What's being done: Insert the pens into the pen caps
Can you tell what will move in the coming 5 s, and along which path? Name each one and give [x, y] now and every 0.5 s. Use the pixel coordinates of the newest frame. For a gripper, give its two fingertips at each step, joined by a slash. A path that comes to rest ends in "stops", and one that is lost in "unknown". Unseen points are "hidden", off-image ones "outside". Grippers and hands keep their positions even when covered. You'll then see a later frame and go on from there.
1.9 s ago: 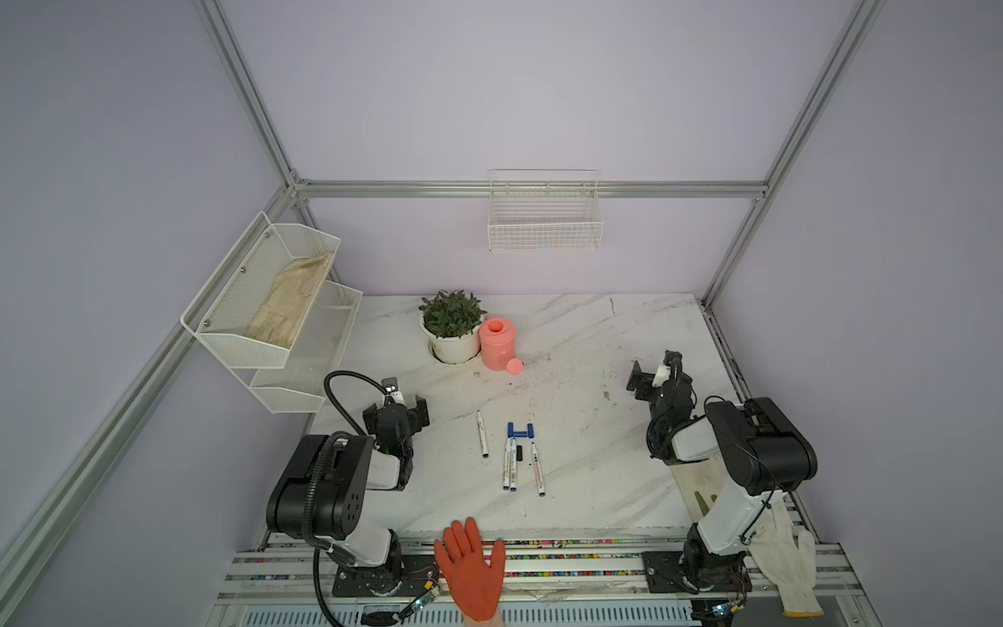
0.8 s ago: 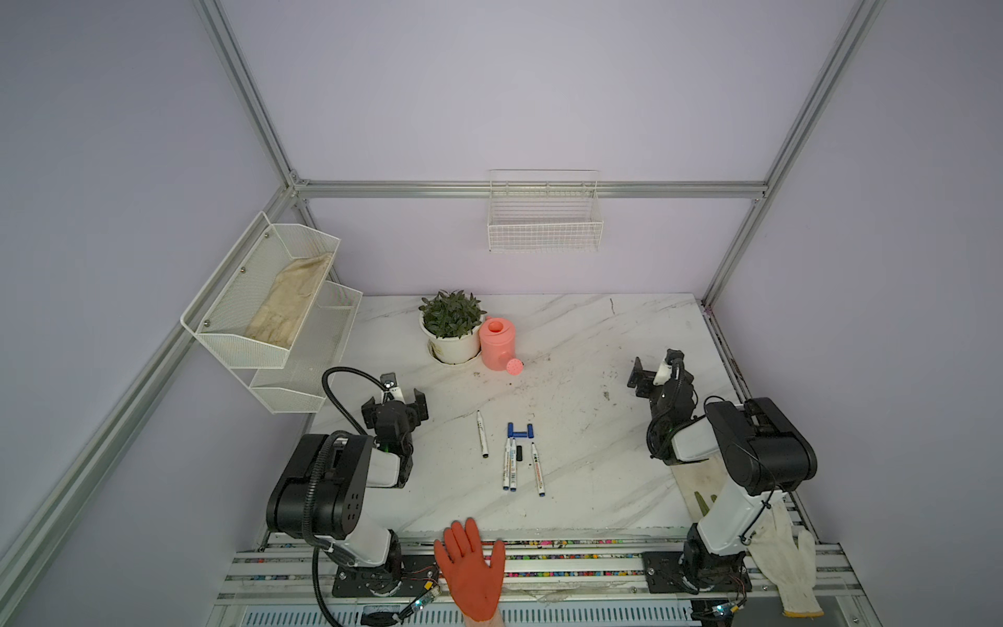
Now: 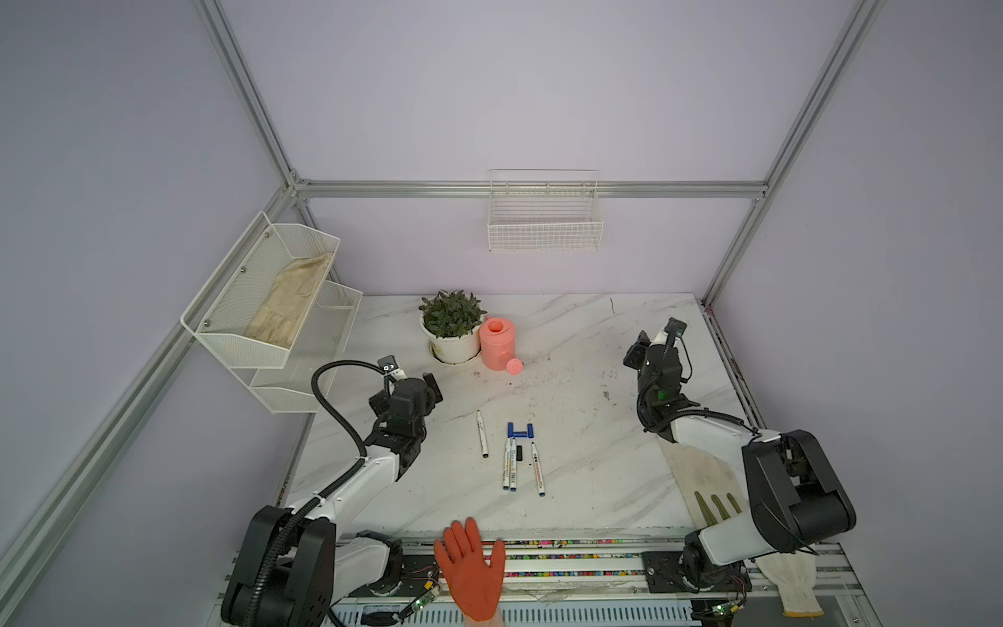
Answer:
white pen with black tip: [481, 433] [481, 433] [479, 433] [477, 434] [491, 399] [501, 369] [505, 368] [506, 367] [502, 365] [498, 363] [467, 370]
robot's left gripper: [386, 390]/[424, 376] [445, 426]/[482, 420] [464, 438]/[488, 437] [478, 441]/[479, 441] [499, 384]/[501, 384] [503, 378]/[505, 378] [509, 375]/[510, 375] [506, 372]/[517, 376] [513, 374]/[522, 378] [513, 372]/[517, 372] [465, 374]/[469, 373]
robot's right gripper: [642, 332]/[656, 337] [602, 331]/[617, 335] [596, 336]/[611, 340] [594, 338]/[609, 341] [532, 345]/[546, 340] [505, 352]/[515, 345] [500, 355]/[505, 350] [499, 356]/[501, 354] [500, 358]/[502, 356] [502, 355]/[507, 351] [503, 423]/[514, 414]

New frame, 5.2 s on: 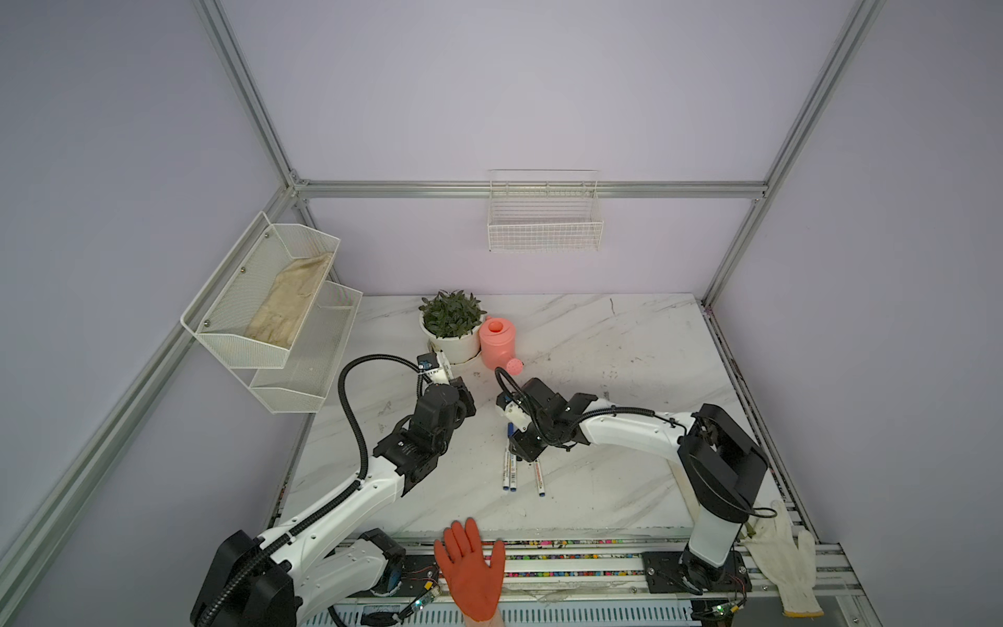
white pen with blue tip: [538, 469] [538, 469] [538, 469] [538, 469] [540, 469] [547, 471] [558, 472] [568, 473] [578, 473] stops
robot's right gripper: [511, 450]/[521, 440] [516, 452]/[526, 442] [520, 454]/[529, 444] [522, 453]/[530, 445] [521, 448]/[525, 444] [520, 453]/[528, 445] [526, 455]/[538, 445] [524, 466]/[537, 454] [516, 462]/[530, 450] [524, 453]/[538, 443] [525, 450]/[539, 441]

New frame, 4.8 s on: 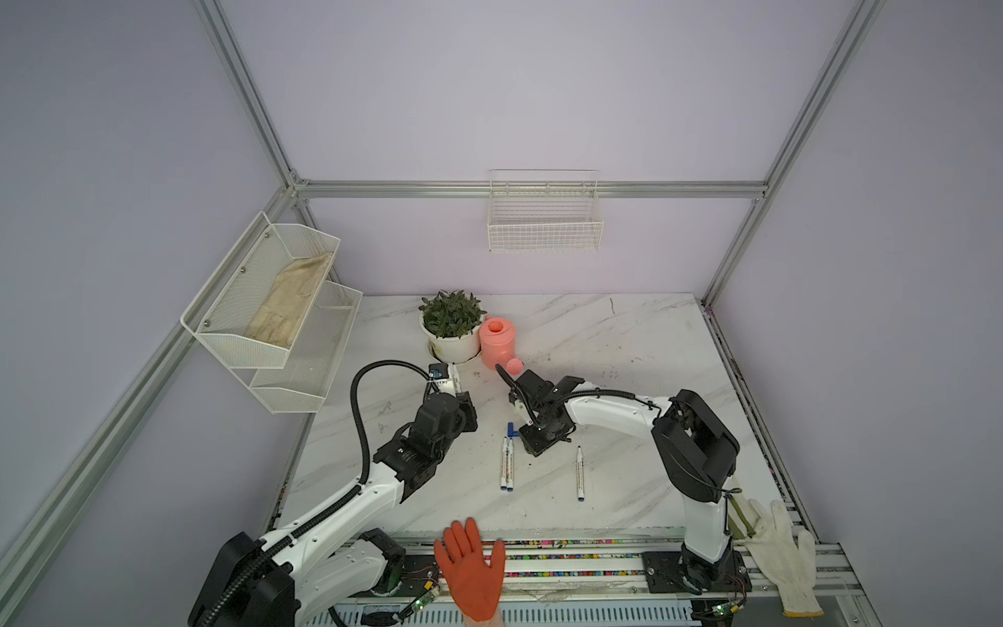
white pen with black tip: [458, 386] [458, 386] [458, 386] [462, 387] [494, 397] [503, 399] [508, 399] [514, 394] [522, 384] [529, 375] [534, 369]
black pen cap: hidden hidden hidden hidden [530, 354] [521, 362] [511, 370] [513, 367] [521, 358] [529, 348] [532, 345]
robot's left gripper: [463, 395]/[467, 395] [464, 395]/[467, 394] [464, 395]/[468, 394] [468, 396]/[471, 396] [498, 407]/[501, 407] [513, 413]/[516, 414] [515, 411]/[518, 412] [518, 402]/[521, 403] [528, 385]/[531, 386] [536, 376]/[539, 378] [541, 372]/[544, 374]
robot's right gripper: [527, 450]/[541, 441] [527, 449]/[539, 440] [527, 447]/[537, 439] [527, 448]/[531, 445] [534, 357]/[538, 355] [513, 359]/[516, 357] [508, 373]/[510, 371] [509, 370]/[512, 368] [518, 358]/[520, 356] [526, 353]/[529, 350] [531, 352]/[533, 349]

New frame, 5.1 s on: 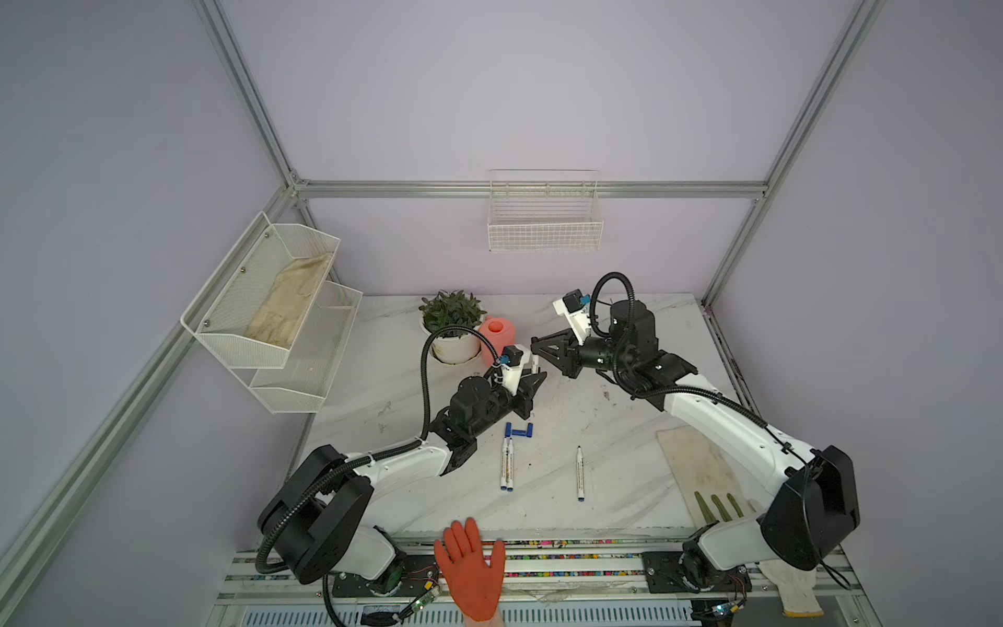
robot's right gripper: [531, 351]/[534, 348] [534, 344]/[537, 340] [532, 358]/[539, 350] [536, 358]/[546, 348] [527, 339]/[537, 330] [524, 335]/[531, 328] [525, 332]/[529, 329] [523, 345]/[526, 343] [527, 346]/[529, 344] stops

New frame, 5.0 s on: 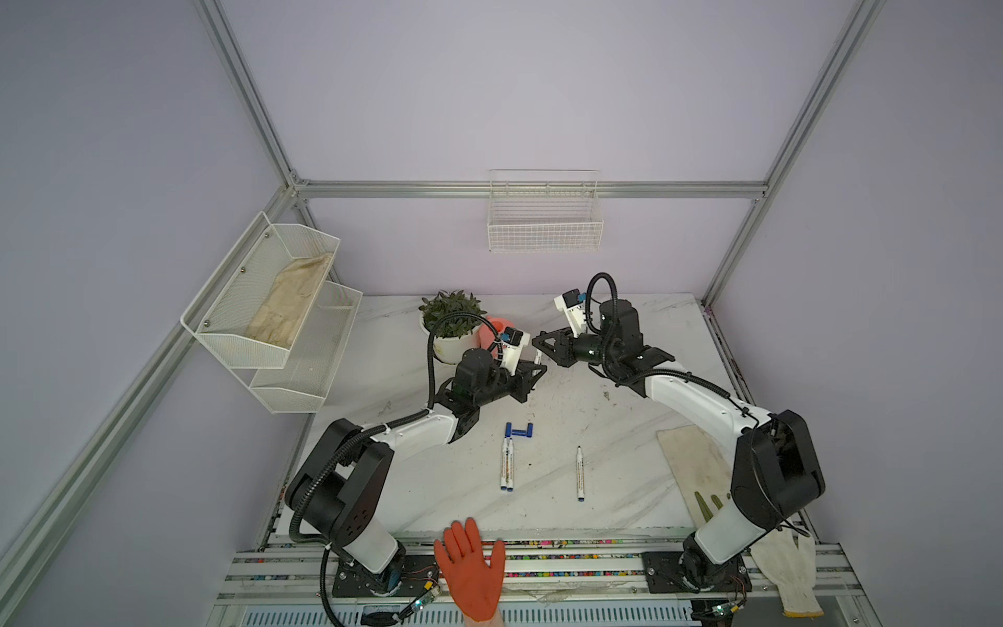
white pen with black tip: [536, 362] [545, 361] [545, 367] [542, 381] [539, 379] hidden [531, 386] stops
black pen cap: [541, 339] [550, 339] [549, 343] [546, 363] [542, 364] hidden hidden [531, 365] stops
robot's left gripper: [540, 362]/[543, 363] [550, 365]/[553, 366] [552, 372]/[555, 374] [548, 387]/[551, 388] [538, 392]/[541, 392] [529, 384]/[534, 385] [522, 385]/[535, 388] [509, 382]/[525, 385] [498, 440]/[512, 444] [494, 458]/[509, 462] [490, 463]/[504, 467]
robot's right gripper: [533, 349]/[536, 348] [540, 345]/[543, 344] [538, 354]/[548, 351] [579, 323]/[593, 324] [578, 339]/[591, 343] [579, 339]/[591, 342] [579, 339]/[592, 342] [580, 339]/[593, 343] [580, 346]/[592, 349] stops

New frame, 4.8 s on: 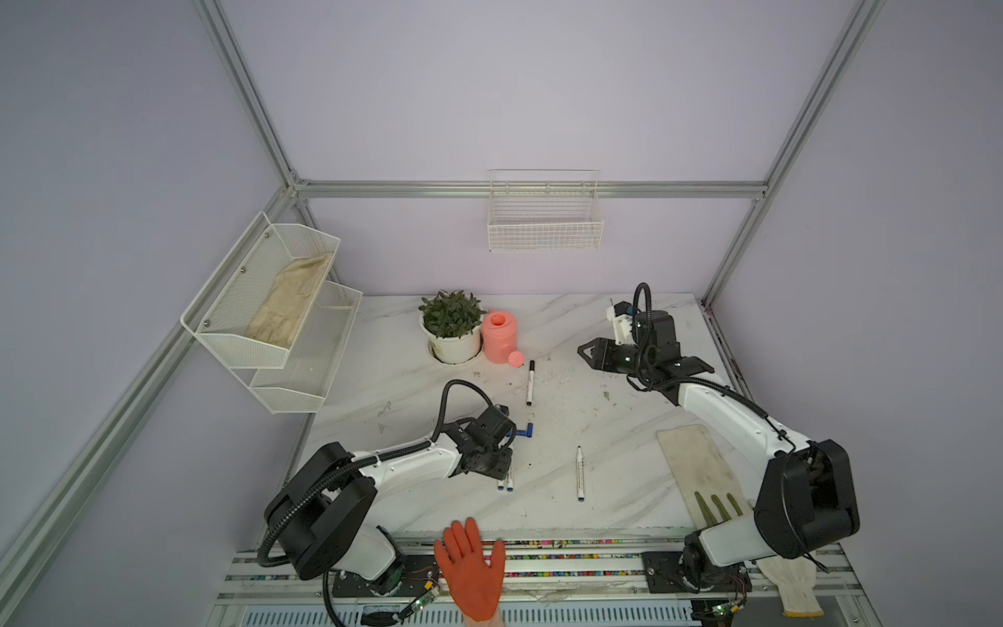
white pen with blue tip: [501, 464] [490, 463] [484, 447] [519, 381] [524, 376] [528, 374] [534, 370] [540, 367] [541, 367] [489, 361] [469, 368]
robot's left gripper: [492, 461]/[506, 466] [489, 464]/[497, 466] [488, 447]/[490, 447] [520, 382]/[522, 382] [530, 377]/[532, 378] [533, 376]/[535, 376] [534, 374]/[536, 375] [538, 377]/[548, 381] [548, 373]/[550, 374] [497, 366]/[500, 365] [476, 373]/[479, 373]
robot's right gripper: [579, 349]/[592, 351] [579, 349]/[592, 351] [575, 350]/[587, 352] [523, 353]/[534, 349] [520, 357]/[529, 354] [520, 358]/[527, 356] [526, 362]/[530, 361] [532, 357]/[535, 356] [532, 359]/[535, 358] [532, 393]/[544, 388] [529, 436]/[541, 430]

